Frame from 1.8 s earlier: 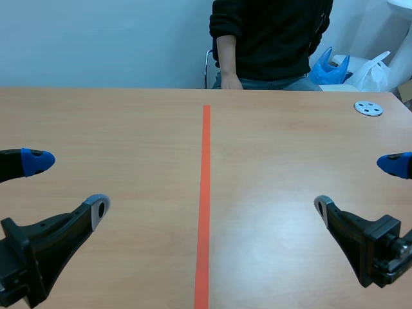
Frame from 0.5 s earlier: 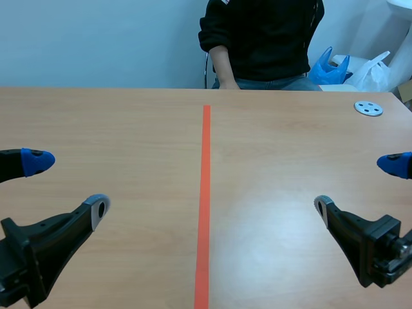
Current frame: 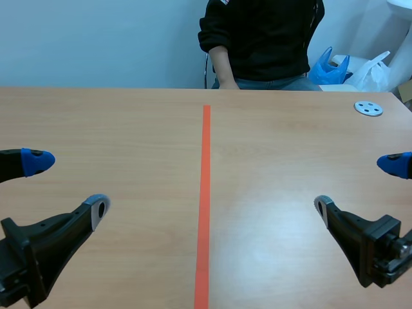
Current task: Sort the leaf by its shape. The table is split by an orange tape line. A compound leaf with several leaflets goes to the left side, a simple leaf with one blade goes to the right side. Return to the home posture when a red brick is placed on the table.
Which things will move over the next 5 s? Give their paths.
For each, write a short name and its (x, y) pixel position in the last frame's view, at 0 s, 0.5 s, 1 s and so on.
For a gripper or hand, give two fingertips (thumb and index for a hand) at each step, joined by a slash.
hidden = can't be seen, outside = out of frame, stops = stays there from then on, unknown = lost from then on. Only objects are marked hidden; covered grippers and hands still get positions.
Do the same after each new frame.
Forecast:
white card with grey branching leaf: hidden hidden hidden (326, 77) (329, 60) (304, 40) (209, 129) (204, 189) stops
hand on the left: (241, 95)/(234, 102) (241, 95)/(234, 102) (241, 95)/(234, 102) (252, 92)/(247, 99) (296, 68)/(298, 74) (293, 49)/(295, 58) (207, 132)/(182, 143) (232, 209)/(169, 199) (238, 106)/(223, 107) (234, 90)/(228, 95) (231, 92)/(225, 98)
hand on the right: outside outside (317, 95)/(324, 98) (325, 84)/(332, 84) (329, 49)/(336, 50) (322, 13)/(331, 17) (313, 92)/(320, 98) outside outside (309, 91)/(315, 96) (309, 91)/(315, 96)
robot's right gripper: (322, 204)/(379, 168) (322, 204)/(379, 168) (322, 204)/(379, 168) (322, 204)/(379, 168) (322, 204)/(379, 168) (322, 204)/(379, 168) (322, 204)/(379, 168) (322, 204)/(379, 168) (313, 200)/(366, 168) (259, 212)/(300, 178) (196, 208)/(233, 177)

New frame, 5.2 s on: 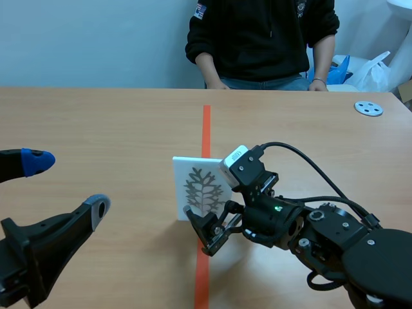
white card with grey branching leaf: (204, 189) (207, 185) (224, 157) (316, 113) (347, 132) (377, 151) (401, 166) stops
hand on the left: (231, 92)/(225, 98) (231, 92)/(225, 98) (231, 92)/(225, 98) (231, 92)/(225, 98) (236, 92)/(229, 99) (240, 93)/(233, 100) (244, 93)/(237, 100) stops
hand on the right: (310, 91)/(315, 97) (310, 91)/(315, 97) (310, 91)/(315, 97) (310, 91)/(315, 97) (312, 92)/(318, 96) (315, 92)/(321, 96) (318, 92)/(325, 96) (324, 93)/(332, 97) (330, 95)/(339, 98) (327, 93)/(335, 97) (346, 82)/(354, 83)
robot's right gripper: (189, 209)/(220, 181) (206, 197)/(208, 194) (221, 170)/(223, 168) (305, 128)/(307, 127) (374, 125)/(377, 125) (392, 149)/(395, 150) (393, 170)/(401, 171) (371, 153)/outside (374, 145)/outside (351, 154)/(408, 133) (326, 167)/(384, 137)

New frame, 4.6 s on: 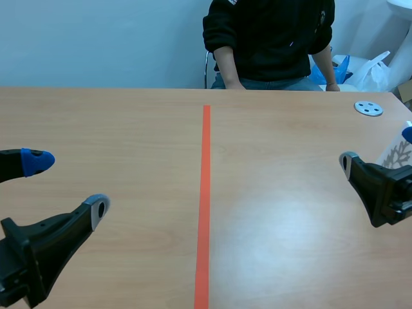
white card with ginkgo leaf: hidden hidden (368, 79) (328, 80) (277, 79) (239, 147) (208, 201) stops
hand on the left: (247, 93)/(240, 100) (247, 93)/(240, 100) (248, 92)/(242, 99) (259, 84)/(258, 90) (269, 80)/(275, 89) (243, 144)/(216, 153) (232, 173)/(182, 178) (241, 100)/(224, 104) (239, 83)/(236, 90) (243, 86)/(239, 91) (250, 91)/(243, 96)
hand on the right: (326, 93)/(335, 97) (351, 79)/(359, 80) (366, 70)/(372, 69) (336, 75)/(340, 79) (298, 71)/(300, 76) (306, 83)/(311, 88) (312, 92)/(320, 98) (320, 89)/(324, 94) (327, 90)/(332, 93) (330, 93)/(338, 98) (343, 75)/(348, 79)
robot's left gripper: (48, 161)/(97, 194) (48, 161)/(97, 194) (48, 161)/(97, 194) (48, 161)/(97, 194) (48, 161)/(97, 194) (48, 161)/(97, 194) (48, 161)/(97, 194) (68, 174)/(114, 209) (124, 190)/(159, 224) (177, 184)/(210, 213) (193, 195)/(217, 216)
robot's right gripper: (346, 160)/(403, 138) (322, 164)/(380, 134) (313, 169)/(370, 139) (313, 169)/(371, 139) (313, 169)/(371, 139) (313, 169)/(371, 139) (313, 169)/(371, 139) (313, 169)/(371, 139) (314, 168)/(371, 139) (316, 166)/(375, 138) (316, 166)/(375, 137)

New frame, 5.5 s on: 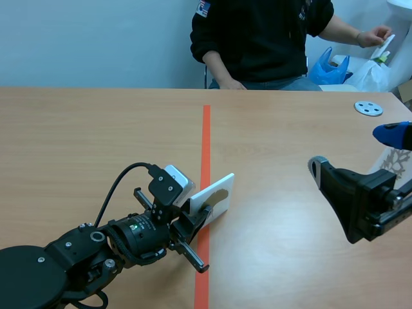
white card with ginkgo leaf: (211, 201) (144, 160) (86, 142) (39, 159) (15, 171) (23, 176) stops
small white card with maple leaf: (384, 48) (334, 76) (305, 93) (306, 94) (306, 94) (305, 95) hidden hidden hidden hidden (251, 114)
hand on the left: (247, 91)/(241, 97) (247, 91)/(241, 97) (247, 91)/(241, 97) (247, 91)/(241, 97) (247, 91)/(241, 97) (251, 92)/(245, 98) (269, 94)/(263, 100) (281, 94)/(276, 101) (289, 94)/(283, 101) (287, 84)/(283, 94) (254, 115)/(240, 126)
hand on the right: (382, 42)/(391, 34) (334, 70)/(340, 70) (304, 87)/(311, 91) (302, 88)/(311, 91) (301, 89)/(312, 92) (300, 90)/(311, 92) (299, 90)/(311, 93) (299, 90)/(312, 93) (298, 90)/(312, 93) (300, 89)/(313, 93) (305, 87)/(315, 93)
robot's left gripper: (205, 205)/(205, 205) (179, 153)/(180, 153) (56, 127)/(57, 127) (14, 152)/(14, 152) (12, 171)/(14, 171) outside/(40, 168) outside/(35, 180) (18, 176)/(72, 190) (55, 177)/(111, 190) (57, 174)/(114, 190) (67, 174)/(121, 193)

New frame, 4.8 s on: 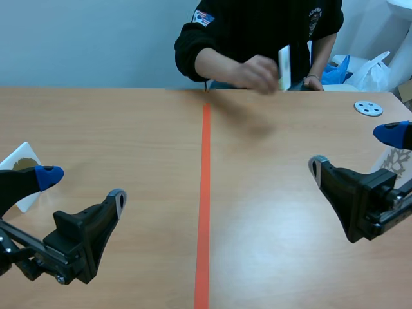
small white card with maple leaf: (285, 68) (200, 183) (200, 183) (200, 183) (200, 183) (200, 183) (201, 183) (203, 182) (187, 177) (149, 166) (102, 168)
hand on the left: (278, 71)/(277, 84) (217, 181)/(184, 190) (227, 124)/(210, 132) (233, 90)/(225, 98) (233, 91)/(226, 98) stops
robot's left gripper: (58, 174)/(114, 191) (68, 167)/(122, 186) (85, 169)/(135, 200) (125, 176)/(167, 201) (162, 172)/(200, 194) (186, 171)/(224, 193) (186, 176)/(212, 191) (198, 172)/(211, 179) (202, 181)/(203, 181) (167, 153)/(167, 153) (101, 167)/(101, 168)

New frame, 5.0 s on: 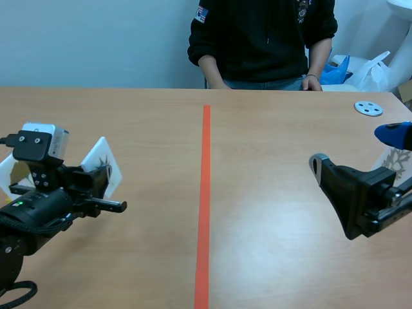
small white card with maple leaf: (102, 168) (62, 191) (53, 205) stops
narrow white card with slender grass spike: hidden hidden hidden hidden hidden (373, 90) (306, 88) (281, 87) (241, 82) (210, 150) (205, 167)
hand on the left: (234, 93)/(226, 100) (234, 93)/(227, 100) (240, 93)/(234, 100) (250, 93)/(243, 100) (256, 93)/(248, 100) (255, 94)/(248, 100) (268, 88)/(261, 94) (271, 91)/(264, 98) (230, 93)/(224, 107) (223, 169)/(191, 174) (239, 118)/(205, 118)
hand on the right: (305, 89)/(312, 93) (310, 82)/(317, 91) (311, 82)/(317, 86) (327, 89)/(337, 90) (342, 92)/(352, 94) (366, 89)/(374, 88) (315, 81)/(315, 86) (290, 80)/(287, 87) (311, 91)/(315, 97) outside outside
robot's left gripper: (101, 167)/(101, 168) (60, 190)/(61, 190) (43, 203)/(60, 203) (11, 157)/(58, 156) (32, 150)/(91, 161) (90, 195)/(142, 219) (87, 199)/(140, 221) stops
robot's right gripper: (316, 163)/(376, 137) (316, 163)/(376, 137) (316, 163)/(376, 137) (316, 163)/(376, 137) (316, 163)/(376, 137) (316, 163)/(376, 137) (323, 174)/(381, 150) stops

